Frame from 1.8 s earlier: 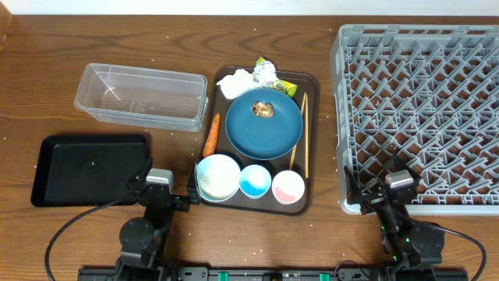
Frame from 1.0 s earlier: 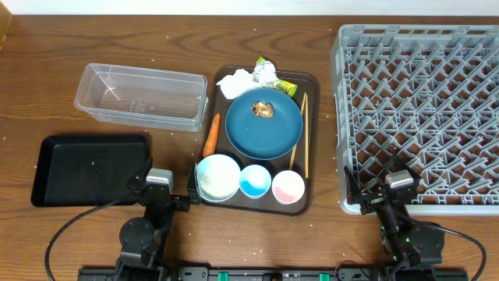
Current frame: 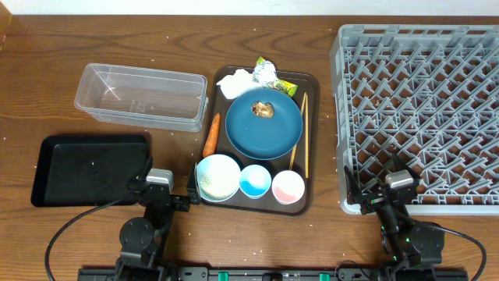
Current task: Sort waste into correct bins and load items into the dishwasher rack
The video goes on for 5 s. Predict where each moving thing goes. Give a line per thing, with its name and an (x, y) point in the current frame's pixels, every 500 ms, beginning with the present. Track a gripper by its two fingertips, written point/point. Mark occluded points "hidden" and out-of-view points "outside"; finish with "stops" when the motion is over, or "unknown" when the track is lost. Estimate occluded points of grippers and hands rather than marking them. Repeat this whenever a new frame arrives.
light blue cup: (255, 181) (255, 181) (255, 181) (255, 181) (255, 181) (255, 181) (255, 181) (255, 181) (255, 181) (251, 168) (253, 152)
robot's left gripper: (153, 159)/(193, 163) (153, 159)/(193, 163) (153, 159)/(193, 163) (153, 159)/(193, 163) (154, 156)/(194, 161) (146, 156)/(189, 160) (196, 150)/(230, 163) (209, 171)/(246, 180) (226, 169)/(260, 178) (243, 178)/(243, 178) (233, 141)/(234, 141)
robot's right gripper: (347, 167)/(389, 154) (347, 167)/(389, 154) (347, 167)/(389, 154) (346, 167)/(388, 153) (343, 168)/(383, 154) (347, 170)/(386, 154) (342, 140)/(379, 135) (335, 139)/(368, 135) (335, 140)/(368, 138) (335, 142)/(368, 140) (332, 140)/(362, 136)

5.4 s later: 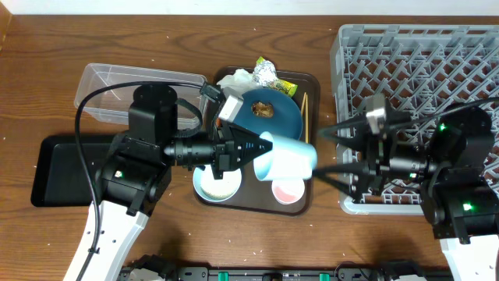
light blue cup: (285, 158) (285, 175) (297, 159) (361, 137) (430, 134) (431, 152) (431, 167) (432, 165) stops
pink cup: (288, 187) (288, 187) (288, 187) (288, 187) (288, 187) (288, 187) (288, 188) (291, 196) (294, 203) (296, 205) (298, 199)
robot's left gripper: (271, 144)/(271, 144) (276, 157)/(276, 158) (275, 143)/(280, 162) (249, 122)/(260, 144) (249, 125)/(259, 146) (249, 126)/(259, 147) (248, 126)/(260, 145) (240, 150)/(276, 167) (258, 161)/(281, 170) (262, 173)/(284, 182) (258, 163)/(286, 175)
robot's right gripper: (314, 169)/(317, 135) (302, 203)/(294, 166) (287, 187)/(287, 161) (353, 142)/(375, 139) (432, 153)/(451, 168) (433, 160)/(446, 177) (430, 142)/(452, 174) (405, 120)/(431, 138) (398, 124)/(424, 142) (398, 127)/(425, 146) (397, 129)/(425, 147)

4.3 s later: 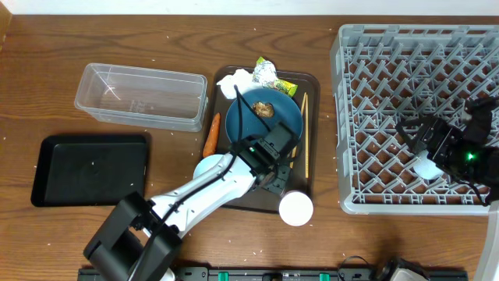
pink cup: (296, 208) (297, 201) (299, 195) (292, 169) (288, 147) (308, 153) (330, 143) (386, 145) (463, 156) hidden hidden
robot's left gripper: (264, 174)/(283, 182) (256, 159)/(283, 170) (273, 178)/(296, 191) (271, 180)/(272, 181) (280, 139)/(280, 139) (300, 148)/(300, 149) (291, 124)/(308, 146) (284, 120)/(304, 139) (283, 124)/(303, 141) (283, 124)/(303, 141) (276, 127)/(300, 141)
robot's right gripper: (398, 126)/(426, 144) (398, 128)/(425, 147) (397, 129)/(425, 147) (392, 133)/(418, 145) (338, 154)/(356, 137) (297, 186)/(300, 149) (301, 171)/(311, 147) (412, 132)/(436, 143) (482, 146)/(495, 169) (486, 152)/(489, 175) (490, 132)/(491, 166)

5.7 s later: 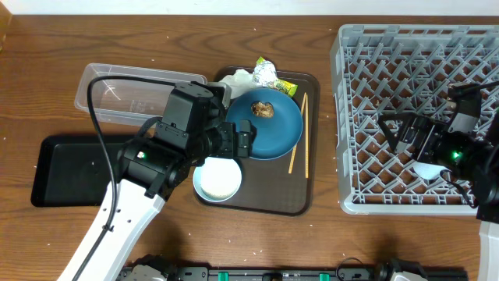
dark blue plate: (264, 123) (264, 123) (264, 123) (264, 123) (265, 123) (268, 125) (261, 134) (195, 143) (96, 144) (72, 150) (71, 153)
brown food scrap: (263, 109) hidden hidden hidden (264, 109) (268, 112) (270, 125) (216, 146) hidden hidden hidden
robot's left gripper: (216, 129)/(255, 131) (220, 119)/(258, 124) (242, 110)/(272, 116) (243, 117)/(271, 123) (218, 123)/(247, 126) (231, 134)/(237, 135) (232, 126)/(233, 126) (144, 148)/(145, 148) (56, 183)/(57, 182) (54, 162)/(54, 162) (53, 159)/(54, 158)
robot's right gripper: (381, 119)/(418, 127) (385, 121)/(424, 133) (384, 127)/(423, 139) (384, 127)/(423, 139) (384, 129)/(422, 142) (383, 130)/(422, 142) (383, 131)/(422, 143) (383, 131)/(421, 144) (383, 132)/(421, 145) (382, 133)/(421, 146) (382, 136)/(421, 147)

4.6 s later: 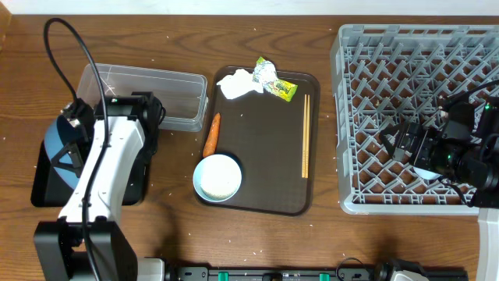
dark blue plate: (70, 151) (71, 153) (89, 150) (177, 127) (270, 136) (320, 137) (397, 101) (485, 56) hidden (481, 72) (474, 73)
robot's left gripper: (55, 161)/(56, 161) (55, 158)/(55, 158) (55, 158)/(56, 158) (77, 134)/(78, 134) (216, 120)/(218, 120) (264, 131)/(266, 132) (247, 123)/(293, 145) (250, 127)/(296, 150) (246, 136)/(290, 159) (244, 138)/(289, 161) (241, 141)/(285, 166)
robot's right gripper: (382, 134)/(421, 146) (382, 136)/(421, 148) (382, 139)/(421, 150) (375, 136)/(410, 141) (340, 151)/(360, 134) (349, 136)/(349, 136) (446, 113)/(447, 113) outside outside outside (482, 66)/outside

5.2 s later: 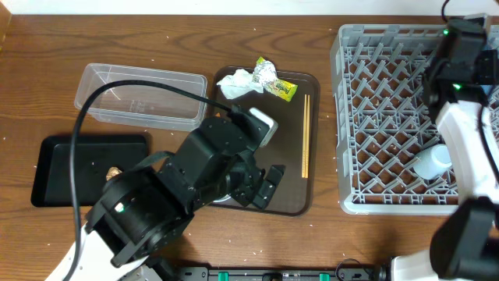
green and silver wrapper: (274, 79) (274, 79) (274, 79) (274, 79) (274, 79) (276, 77) (275, 79) (276, 79) (274, 94) (268, 122) (268, 122)
robot's left gripper: (240, 141)/(282, 169) (216, 138)/(261, 165) (194, 128)/(243, 139) (243, 68)/(282, 82) (260, 83)/(289, 96) (274, 95)/(276, 96) (271, 66)/(291, 76) (274, 82)/(288, 89) (275, 95)/(275, 96) (241, 76)/(242, 76) (234, 85)/(252, 90)
robot's right gripper: (470, 57)/outside (397, 79)/(448, 76) (337, 123)/(372, 124) (378, 125)/(417, 140) (382, 144)/(423, 160) (378, 141)/(417, 157) (377, 143)/(417, 159) (378, 145)/(417, 161) stops

